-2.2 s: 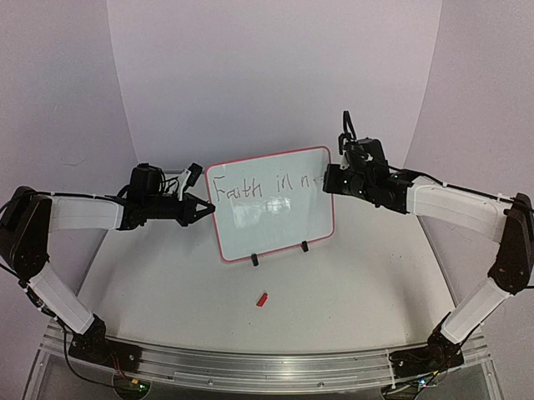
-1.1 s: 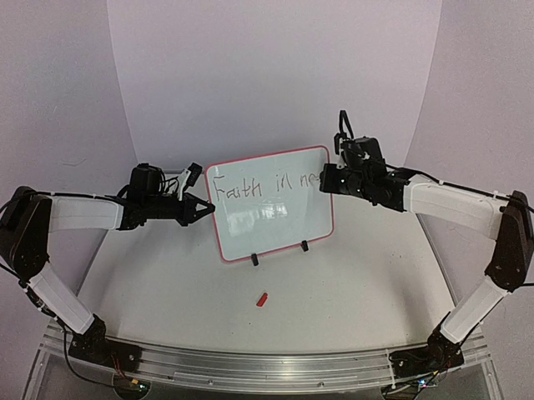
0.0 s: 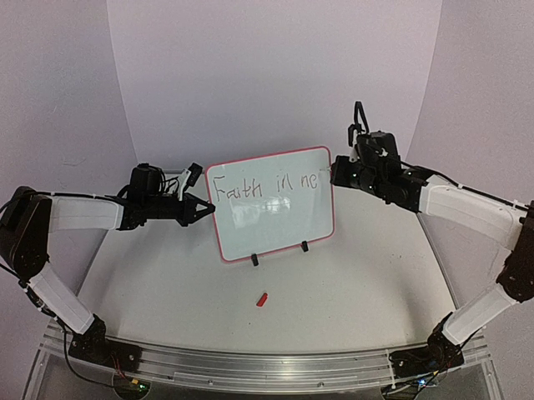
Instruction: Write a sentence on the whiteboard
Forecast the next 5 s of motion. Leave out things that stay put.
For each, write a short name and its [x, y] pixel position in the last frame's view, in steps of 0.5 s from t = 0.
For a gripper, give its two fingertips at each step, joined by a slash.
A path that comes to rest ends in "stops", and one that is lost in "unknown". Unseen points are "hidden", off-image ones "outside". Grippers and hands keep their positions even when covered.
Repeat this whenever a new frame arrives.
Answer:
whiteboard marker: [330, 169] [329, 173] [327, 177] [327, 183] [328, 173] [328, 179] [329, 184] [330, 175] [330, 171] [327, 163] [265, 212]
right gripper: [331, 168]/[331, 172] [329, 171]/[329, 175] [327, 175]/[327, 179] [327, 180]/[327, 184] [328, 171]/[328, 175] [328, 177]/[328, 181] [329, 183]/[329, 187] [330, 174]/[330, 178] [330, 168]/[330, 173] [328, 160]/[328, 164] [267, 209]/[267, 213]

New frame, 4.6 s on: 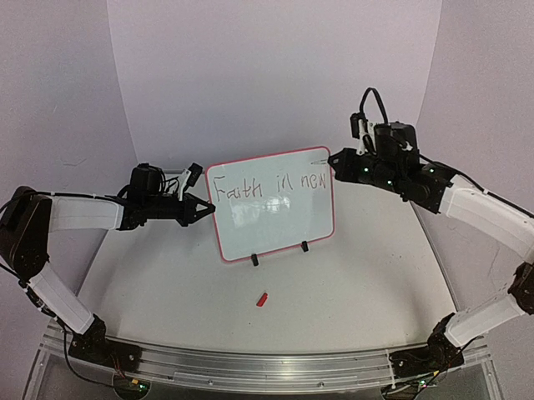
whiteboard marker: [327, 162] [258, 218] [239, 220] [240, 219] [241, 222] [237, 222] [239, 226] [240, 229] [240, 235] [239, 241] [243, 232]
right gripper: [328, 159]/[328, 163] [260, 215]/[260, 219] [241, 217]/[242, 221] [241, 217]/[242, 221] [241, 218]/[243, 223] [237, 218]/[238, 223] [239, 223]/[239, 227] [240, 226]/[241, 230] [239, 232]/[240, 236] [238, 237]/[239, 242] [242, 228]/[243, 233]

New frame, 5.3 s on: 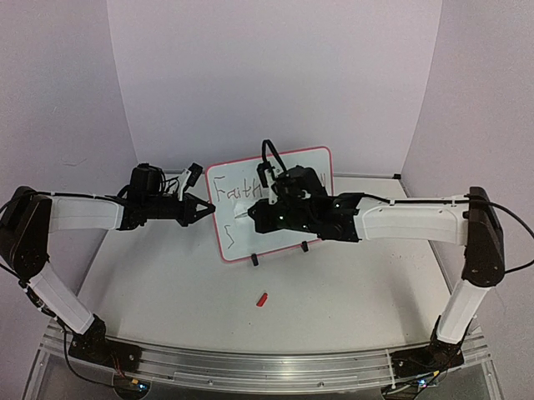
whiteboard marker: [248, 214] [245, 221] [243, 226] [248, 227] [250, 220] [249, 216] [245, 220] [247, 227] [248, 235] [251, 238] [256, 226]
right gripper: [248, 211]/[249, 215] [244, 219]/[245, 223] [242, 223]/[243, 227] [247, 224]/[248, 228] [250, 217]/[250, 221] [248, 213]/[249, 217] [244, 218]/[245, 222] [246, 225]/[247, 229] [248, 232]/[248, 236] [250, 235]/[251, 239] [256, 224]/[256, 228]

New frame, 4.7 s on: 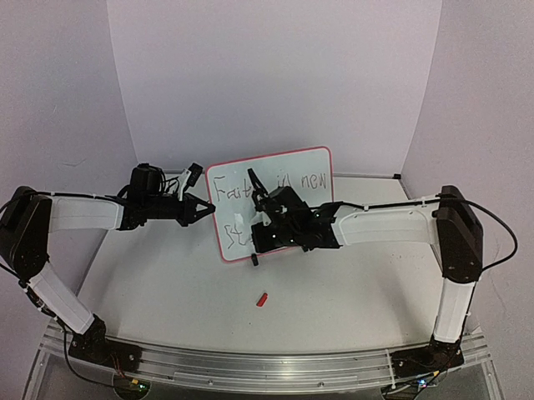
whiteboard marker: [253, 238] [259, 220] [262, 224] [260, 228] [257, 233] [259, 234] [262, 230] [263, 225] [262, 226] [264, 232] [266, 229]
right gripper: [252, 235]/[253, 239] [258, 217]/[259, 221] [261, 222]/[262, 226] [260, 225]/[260, 230] [256, 230]/[257, 234] [258, 232]/[259, 236] [261, 228]/[262, 232] [262, 222]/[263, 226] [261, 224]/[262, 228] [263, 229]/[264, 234] [265, 227]/[266, 231]

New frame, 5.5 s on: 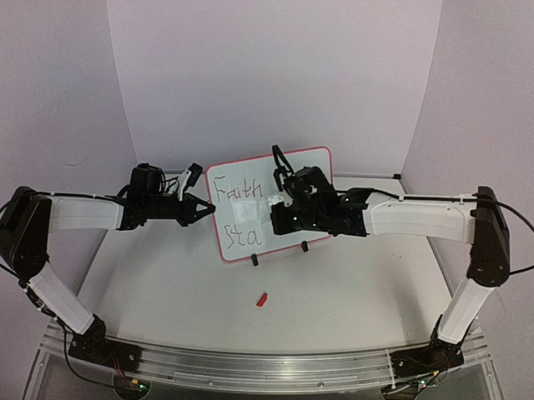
whiteboard marker: [271, 218] [267, 220] [264, 225] [264, 228] [265, 229] [267, 230] [272, 222] [277, 214] [273, 224] [277, 222] [280, 217]
right gripper: [270, 216]/[271, 220] [266, 218]/[267, 222] [263, 223]/[264, 227] [264, 225]/[265, 229] [265, 227]/[265, 231] [267, 227]/[267, 231] [272, 220]/[273, 224] [277, 211]/[277, 216] [273, 221]/[273, 225] [277, 219]/[277, 223] [280, 214]/[281, 219]

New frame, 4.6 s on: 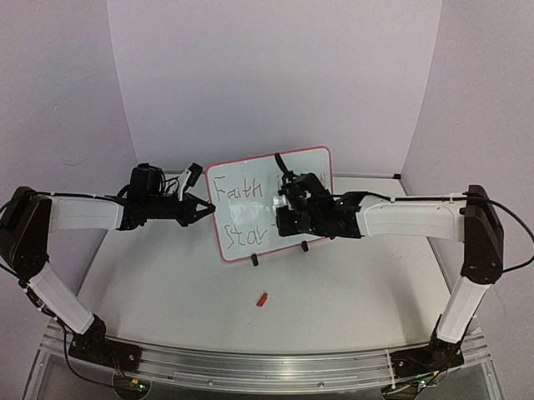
whiteboard marker: [277, 222] [281, 215] [284, 211] [280, 216] [282, 226] [287, 227] [297, 216] [290, 219] [290, 222] [292, 225] [293, 228]
right gripper: [277, 219]/[278, 223] [281, 213]/[282, 218] [284, 209]/[285, 213] [279, 214]/[280, 218] [281, 223]/[282, 227] [286, 225]/[287, 229] [297, 214]/[298, 218] [290, 216]/[291, 220] [290, 219]/[290, 223] [291, 223]/[292, 227] [293, 225]/[294, 229]

